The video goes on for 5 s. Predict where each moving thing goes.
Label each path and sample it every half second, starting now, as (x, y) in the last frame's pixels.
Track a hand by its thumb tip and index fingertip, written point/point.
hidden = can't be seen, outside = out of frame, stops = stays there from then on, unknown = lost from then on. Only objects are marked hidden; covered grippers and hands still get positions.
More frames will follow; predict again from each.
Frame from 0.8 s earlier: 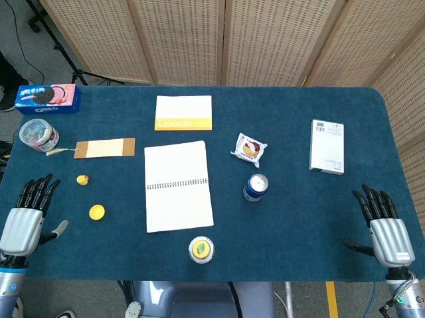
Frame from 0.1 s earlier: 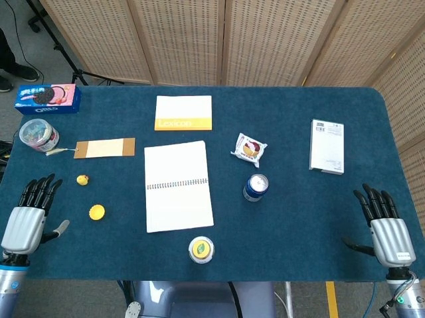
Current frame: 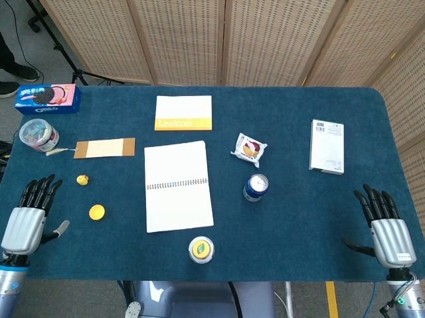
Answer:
left robot hand: (68, 221)/(62, 180) (70, 216)/(67, 178) (72, 207)/(73, 176) (70, 190)/(72, 169) (72, 186)/(75, 170) (76, 186)/(80, 172) (76, 186)/(80, 172) (78, 186)/(82, 174) (80, 185)/(83, 174) (82, 185)/(84, 175) (85, 185)/(89, 174)

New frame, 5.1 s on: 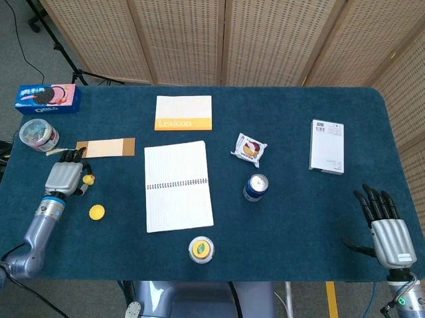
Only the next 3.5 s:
small yellow toy duck: (88, 180) (98, 193) (103, 204) (99, 209) stops
left robot hand: (86, 185)/(90, 174) (95, 198)/(100, 187) (99, 209)/(105, 198) (95, 214)/(101, 203) (94, 216)/(100, 205) (93, 217)/(100, 202) (92, 214)/(99, 188) (85, 205)/(81, 164)

